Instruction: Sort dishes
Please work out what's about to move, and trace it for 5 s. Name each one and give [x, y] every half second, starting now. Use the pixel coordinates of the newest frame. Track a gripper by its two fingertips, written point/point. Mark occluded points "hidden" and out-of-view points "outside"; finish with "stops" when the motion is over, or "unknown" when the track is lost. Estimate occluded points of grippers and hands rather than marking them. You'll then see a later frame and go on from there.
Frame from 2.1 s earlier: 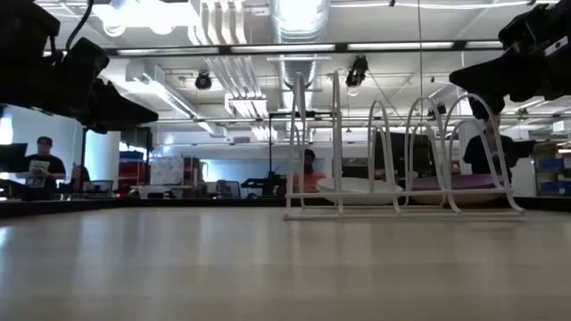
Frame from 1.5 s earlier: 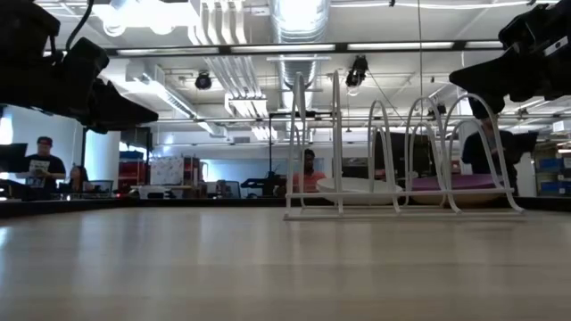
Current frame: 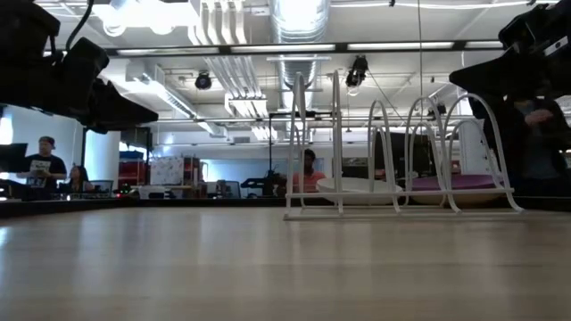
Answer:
left gripper: [158, 115]/[157, 119] [158, 115]/[157, 119] [158, 115]/[157, 119] [158, 115]/[157, 119] [158, 115]/[157, 119] [158, 115]/[157, 119] [152, 54]/[153, 59] [149, 25]/[150, 30] [147, 18]/[149, 23] [149, 14]/[151, 19] [155, 14]/[157, 20]
right gripper: [450, 76]/[450, 80] [450, 76]/[450, 80] [450, 76]/[450, 80] [449, 72]/[450, 77] [449, 69]/[450, 73] [449, 65]/[450, 70] [457, 21]/[458, 25] outside outside outside [443, 0]/[447, 2]

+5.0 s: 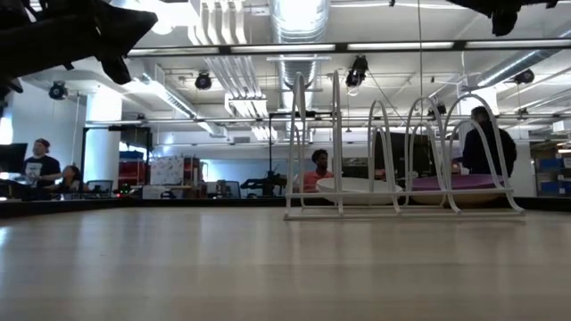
left gripper: [155, 14]/[157, 20] [164, 35]/[165, 40] [165, 38]/[166, 42] [165, 37]/[165, 42] [165, 37]/[165, 42] [207, 44]/[206, 49] [249, 50]/[246, 56] [283, 55]/[279, 61] [287, 53]/[284, 58] [292, 50]/[289, 56] [291, 37]/[289, 42]
right gripper: [443, 0]/[447, 2] [439, 10]/[441, 14] [434, 35]/[437, 38] [429, 70]/[433, 71] [428, 119]/[433, 119] [443, 100]/[447, 102] [458, 82]/[461, 84] [470, 70]/[474, 74] [474, 86]/[478, 90] [478, 103]/[483, 106] [465, 108]/[469, 110]

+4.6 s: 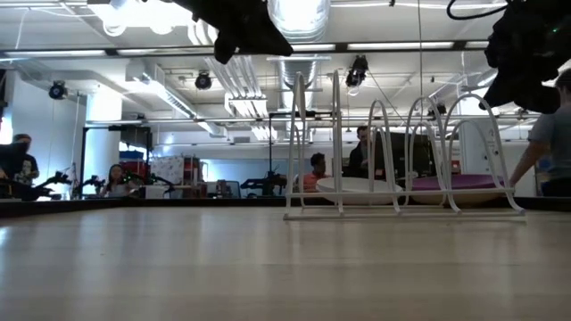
white wire dish rack: [400, 153] [391, 153] [382, 153] [367, 153] [326, 153] [274, 153] [211, 153] [163, 153] [143, 153] [134, 153] [128, 152]
white plate: [360, 190] [360, 190] [360, 190] [359, 190] [356, 190] [350, 189] stops
white plate: [360, 194] [360, 194] [360, 194] [359, 194] [356, 193] [350, 194] stops
left gripper: [293, 50]/[290, 55] [291, 34]/[288, 39] [289, 17]/[287, 23] [288, 4]/[285, 10] outside outside outside outside outside outside outside
right gripper: [479, 106]/[484, 109] [461, 108]/[466, 111] [443, 110]/[448, 113] [423, 113]/[428, 116] [394, 118]/[399, 122] [353, 119]/[357, 121] [299, 124]/[302, 126] [256, 128]/[260, 130] [261, 120]/[265, 122] [291, 104]/[294, 106] [327, 97]/[330, 100]

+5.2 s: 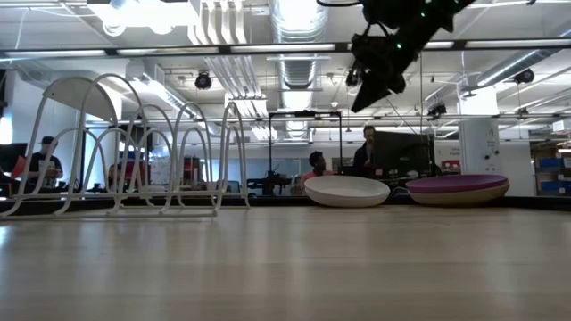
right gripper: [352, 110]/[355, 112] [344, 136]/[348, 138] [360, 155]/[366, 157] [366, 164]/[378, 166] [349, 174]/[361, 175] [334, 183]/[344, 184] [327, 190]/[337, 190] [330, 199]/[342, 195] [331, 200]/[341, 195] [332, 195]/[340, 191] [333, 191]/[338, 188]

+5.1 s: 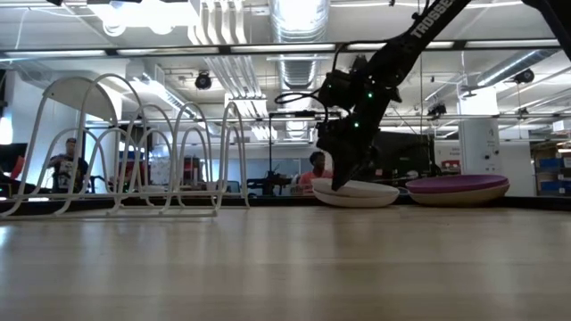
white plate: [355, 190] [349, 142] [344, 94] [345, 85] [345, 78] [336, 46] [327, 15] [299, 10] [260, 24] [221, 37] [206, 48]
right gripper: [334, 190]/[338, 187] [336, 124]/[340, 123] [338, 59]/[342, 58] [346, 46]/[351, 46] [353, 46]/[359, 46] outside outside outside outside [198, 0]/[203, 0] [196, 2]/[202, 2]

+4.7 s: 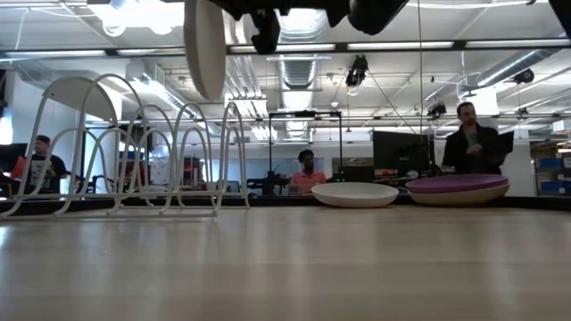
white plate: [205, 43] [206, 51] [207, 60] [208, 68] [210, 72] [211, 72] [211, 76] [210, 85] [207, 95] [202, 115] [196, 136]
right gripper: [198, 0]/[203, 0] [195, 4]/[201, 3] [192, 7]/[198, 6] [190, 11]/[196, 10] [192, 19]/[197, 17] [193, 20]/[198, 19] [192, 23]/[197, 22] [189, 29]/[194, 28] [184, 41]/[190, 40] [175, 65]/[180, 63] [165, 88]/[170, 87]

